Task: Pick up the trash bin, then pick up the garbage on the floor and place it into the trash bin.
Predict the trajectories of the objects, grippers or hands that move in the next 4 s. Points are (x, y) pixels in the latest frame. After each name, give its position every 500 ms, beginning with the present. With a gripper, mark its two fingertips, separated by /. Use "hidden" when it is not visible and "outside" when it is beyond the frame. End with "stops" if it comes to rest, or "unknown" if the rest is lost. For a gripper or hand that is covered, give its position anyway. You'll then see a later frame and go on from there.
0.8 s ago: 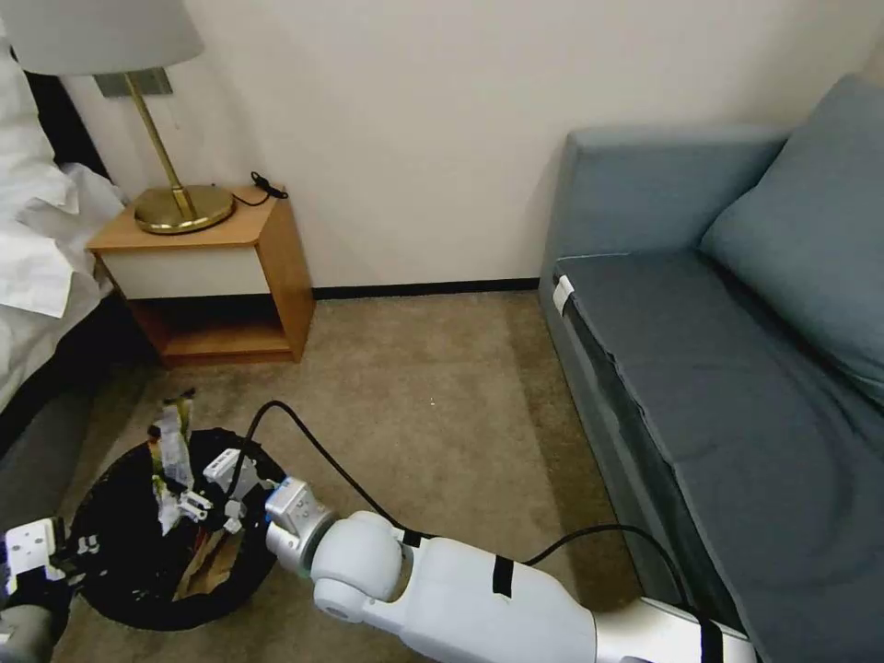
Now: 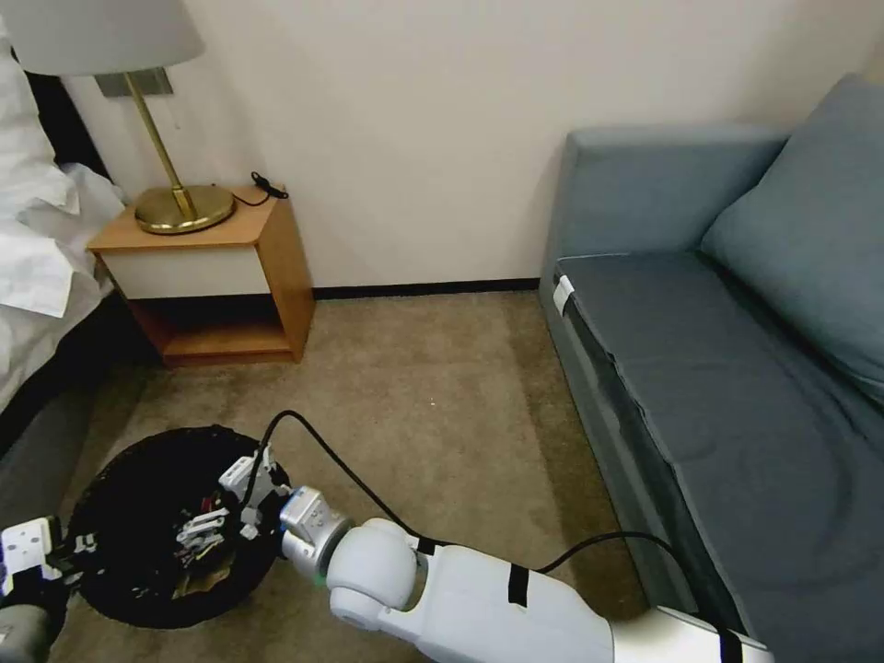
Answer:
trash bin with black liner: (178, 526) (181, 524) (187, 523) (181, 520) (166, 517) (154, 527) (142, 540) (145, 537) (148, 533)
crumpled plastic wrapper: (206, 529) (213, 526) (218, 525) (215, 524) (207, 522) (195, 532) (181, 544) (182, 540) (183, 535)
robot's left gripper: (93, 519)/(96, 518) (97, 519)/(100, 518) (108, 516)/(110, 516) (103, 522)/(105, 521) (90, 533)/(92, 532) (69, 568)/(71, 566) (59, 585)/(74, 573) (9, 576)/(65, 536) (32, 451)/(121, 425)
robot's right gripper: (227, 446)/(163, 507) (368, 391)/(313, 427) (523, 386)/(464, 405) (588, 411)/(525, 423) stops

